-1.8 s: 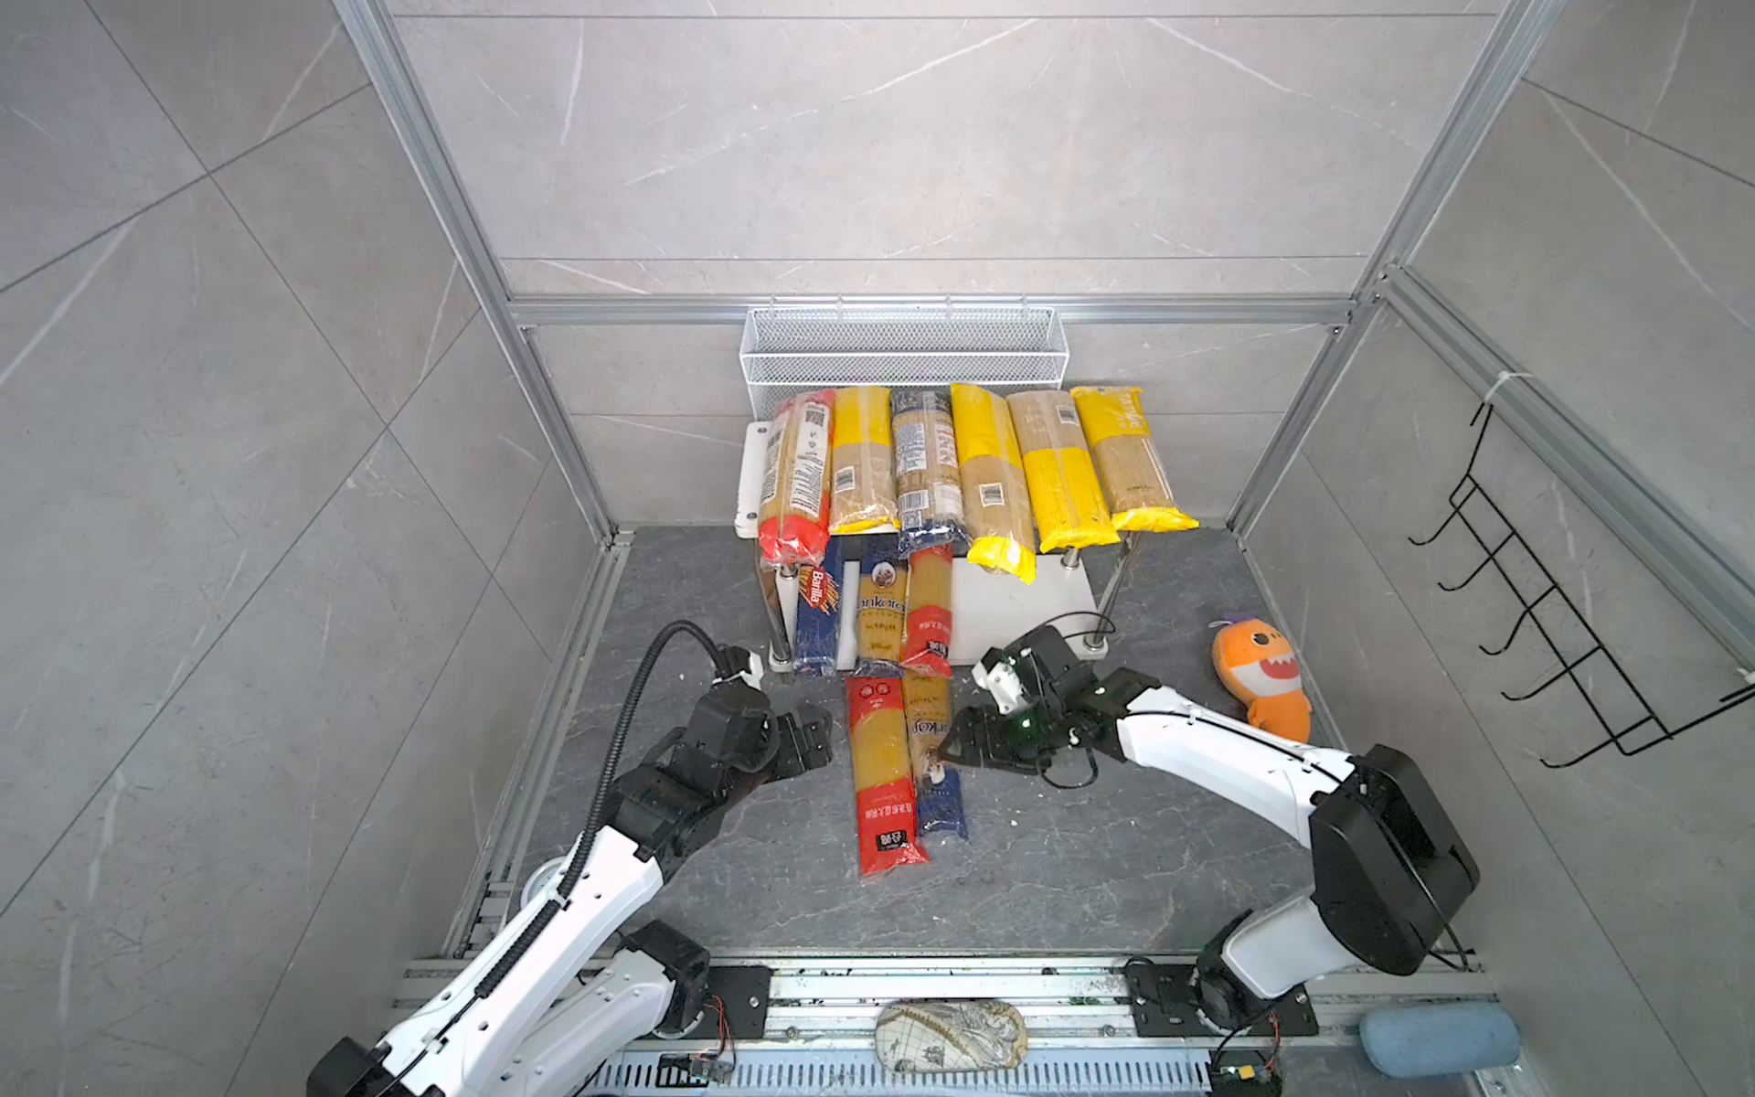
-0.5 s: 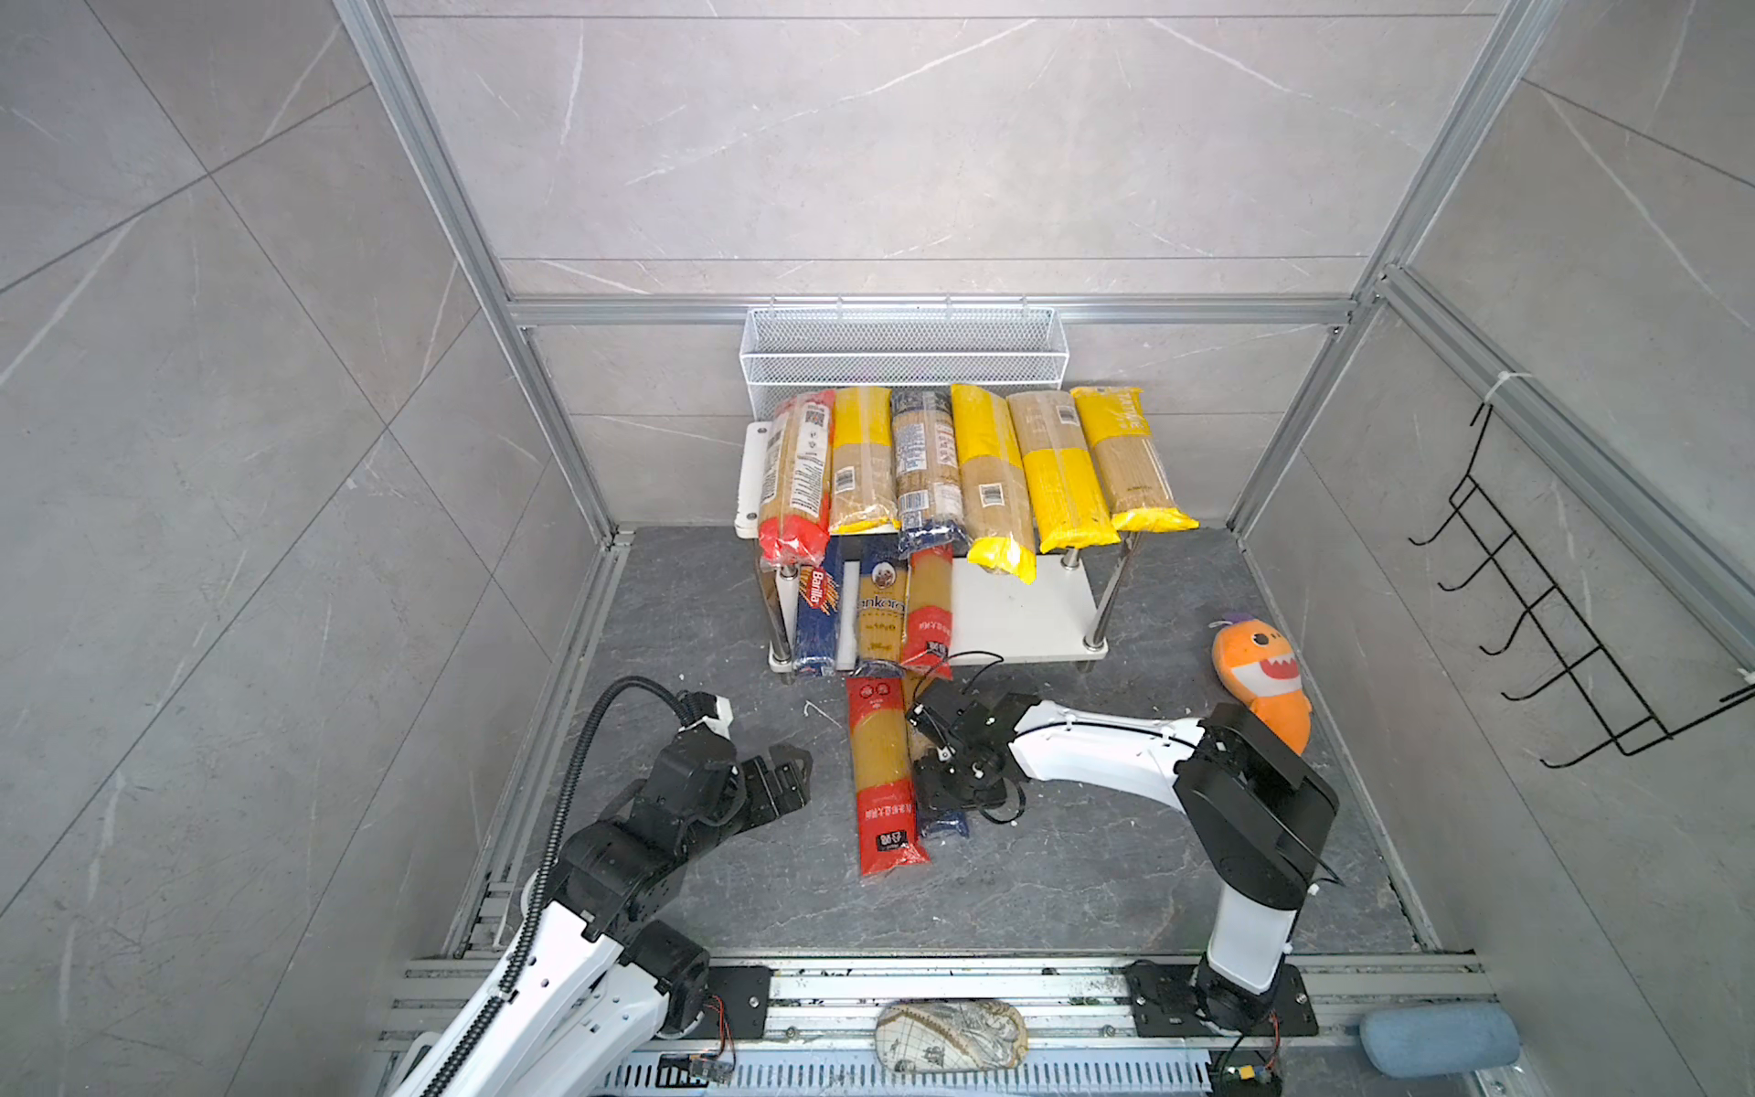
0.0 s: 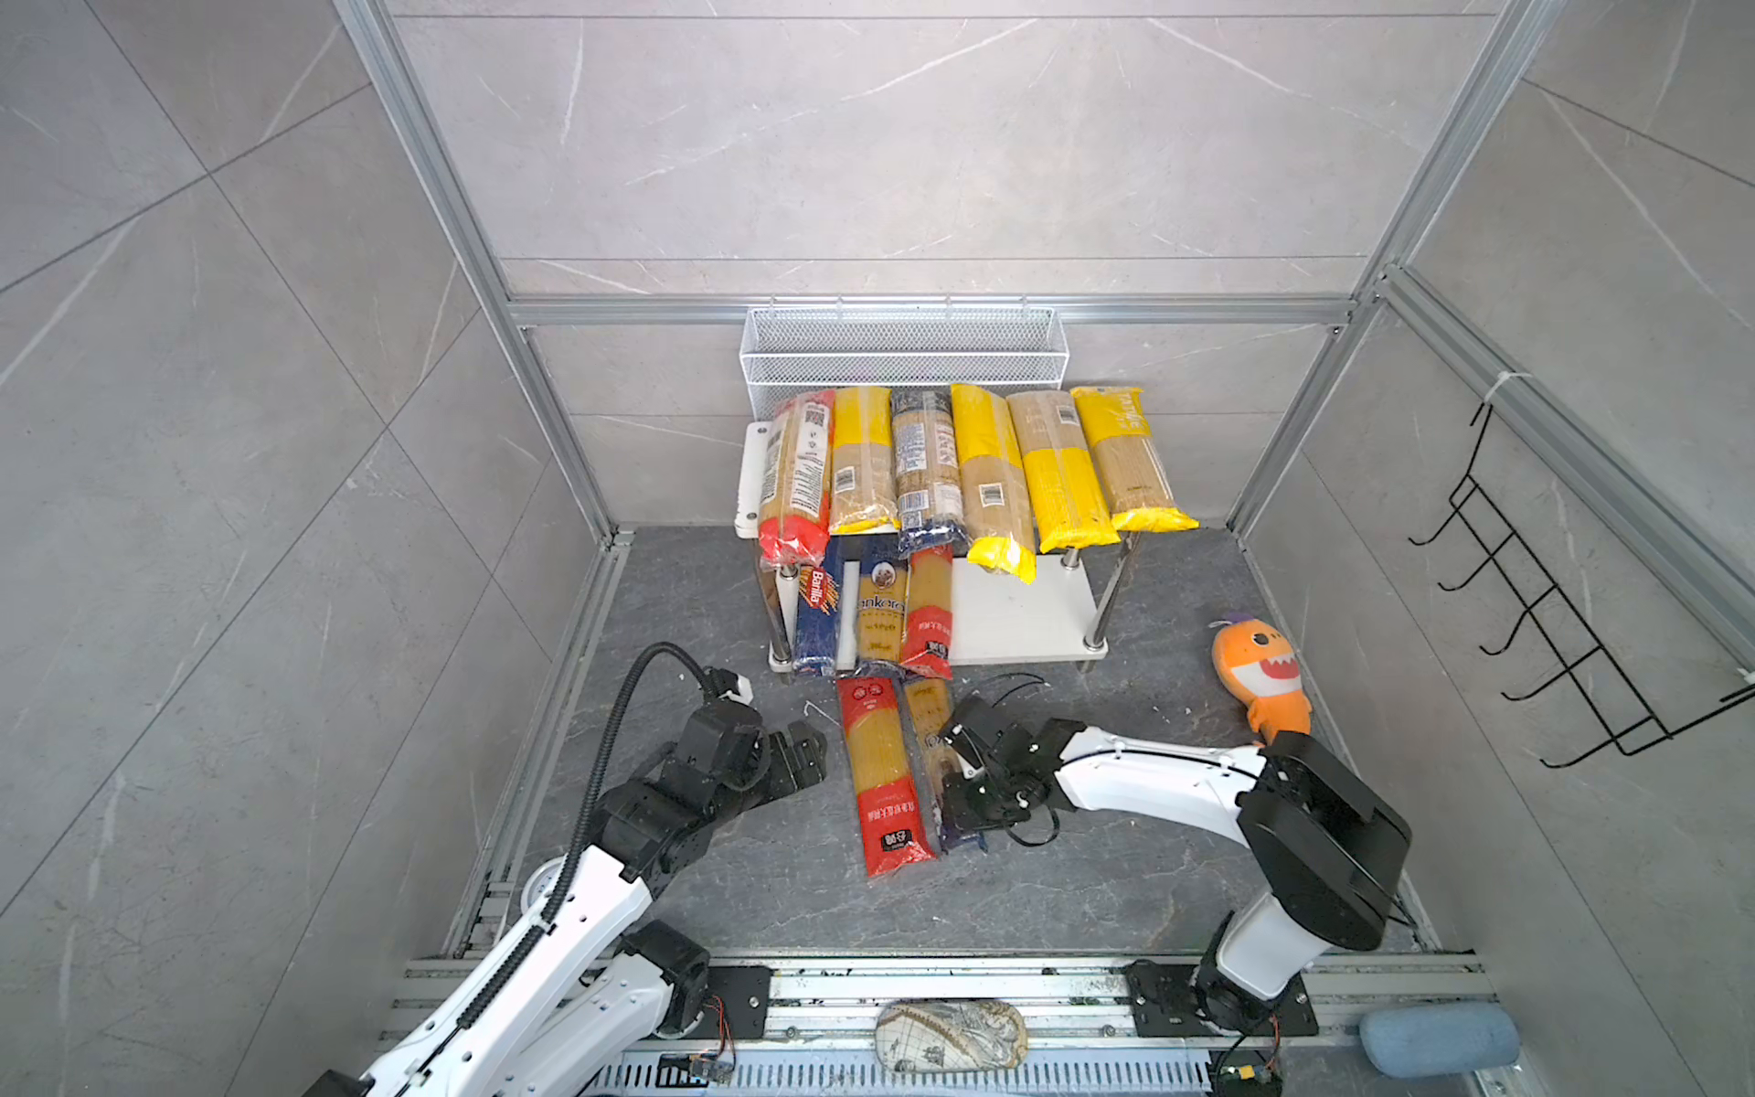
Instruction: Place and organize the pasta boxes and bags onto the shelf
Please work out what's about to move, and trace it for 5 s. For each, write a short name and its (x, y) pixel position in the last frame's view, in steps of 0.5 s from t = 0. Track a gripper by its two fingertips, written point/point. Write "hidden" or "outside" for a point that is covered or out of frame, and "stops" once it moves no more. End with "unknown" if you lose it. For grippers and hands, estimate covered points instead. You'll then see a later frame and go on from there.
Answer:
blue spaghetti bag: (943, 762) (998, 798) (1017, 784) (1012, 740) (1004, 675) (993, 639) (982, 603) stops
robot's left gripper: (757, 765)/(823, 740) (779, 741)/(843, 717) (785, 728)/(849, 704) (784, 721)/(849, 699) (779, 700)/(846, 679) (770, 692)/(839, 670) (758, 681)/(825, 657) (772, 689)/(836, 666) (749, 739)/(812, 714) (714, 783)/(779, 757) (709, 786)/(775, 760)
robot's right gripper: (946, 821)/(967, 818) (1005, 861)/(1026, 861) (1022, 843)/(1040, 847) (1019, 799)/(1036, 802) (1006, 725)/(1022, 730) (990, 656)/(1006, 660) (976, 634)/(1011, 643) (999, 665)/(1041, 675) (971, 779)/(1020, 776) (896, 833)/(948, 816) (864, 837)/(917, 814)

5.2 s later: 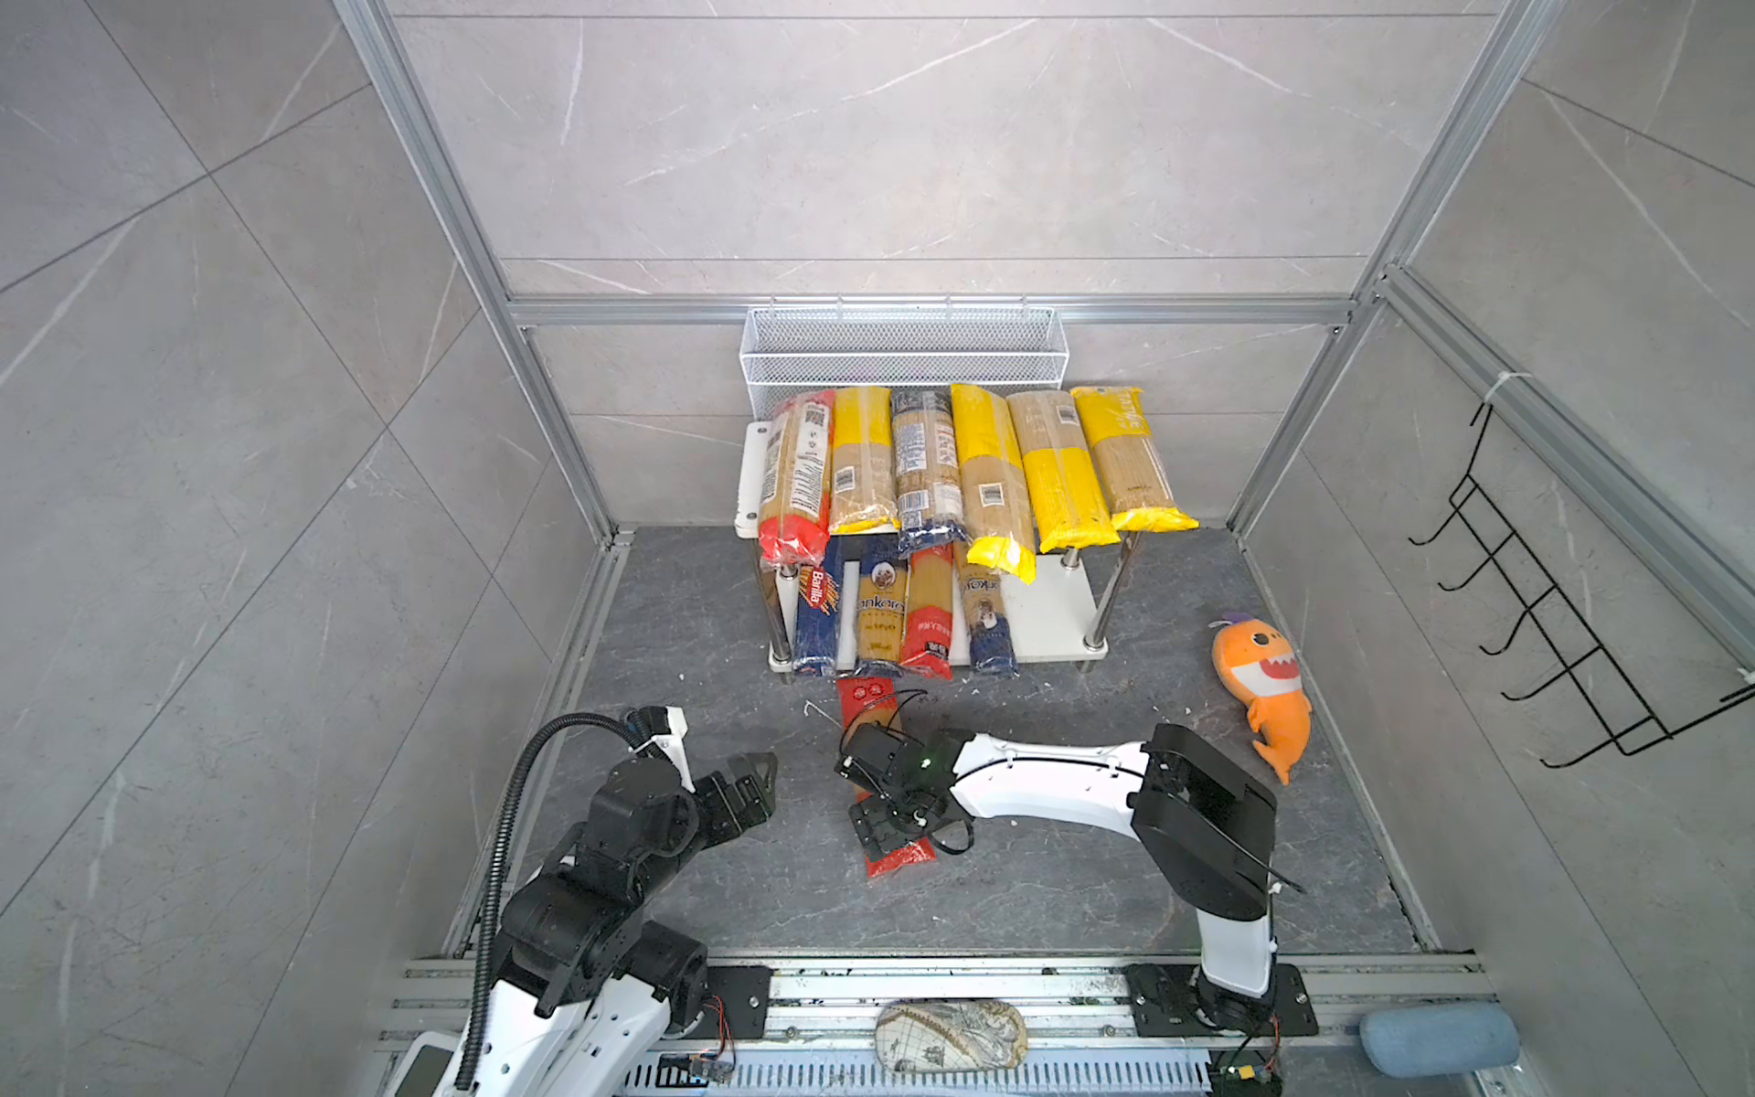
red spaghetti bag: (883, 776) (885, 777) (917, 791) (984, 790) (1019, 740) (1018, 690) (1031, 652) (1044, 624) (1038, 601) stops
robot's left gripper: (708, 786)/(774, 759) (714, 780)/(781, 753) (722, 772)/(789, 745) (734, 753)/(800, 726) (745, 730)/(810, 703) (753, 712)/(820, 687) (769, 678)/(834, 656) (767, 640)/(832, 619) (759, 628)/(821, 606) (752, 636)/(815, 613) (745, 657)/(808, 634)
robot's right gripper: (868, 838)/(921, 811) (886, 829)/(907, 817) (938, 862)/(948, 857) (1005, 842)/(1015, 839) (1038, 792)/(1049, 791) (1022, 737)/(1032, 736) (1050, 687)/(1061, 688) (1053, 663)/(1063, 663) (1044, 633)/(1054, 633) (1017, 622)/(1068, 617) (1027, 641)/(1090, 638)

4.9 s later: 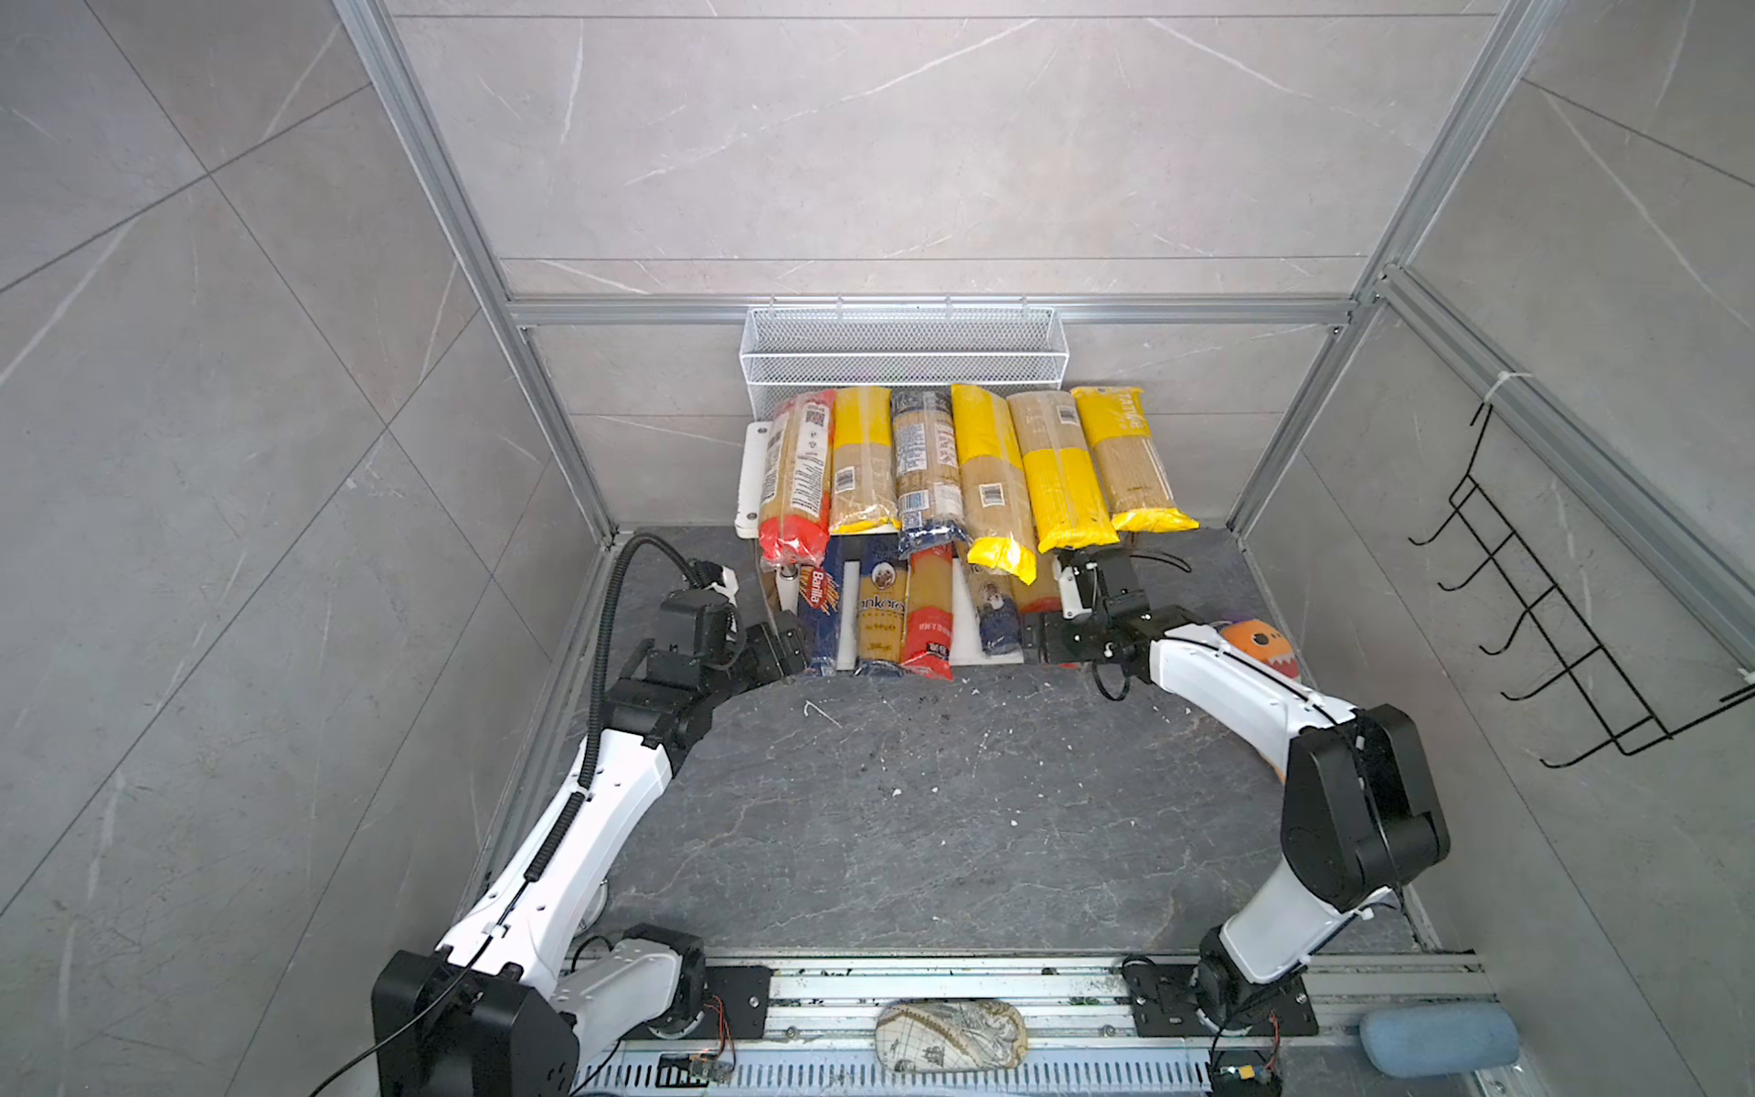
robot's left gripper: (746, 653)/(809, 630) (737, 679)/(802, 657) (711, 704)/(779, 680) (664, 693)/(740, 674) (615, 703)/(686, 674) (632, 702)/(701, 682) (648, 698)/(714, 684) (661, 699)/(726, 689) stops
robot's right gripper: (1020, 636)/(1082, 632) (1037, 684)/(1102, 683) (1086, 701)/(1159, 709) (1191, 677)/(1267, 710) (1206, 651)/(1276, 684) (1180, 651)/(1248, 675) (1161, 631)/(1227, 644) (1144, 651)/(1208, 659) (1104, 671)/(1167, 672) stops

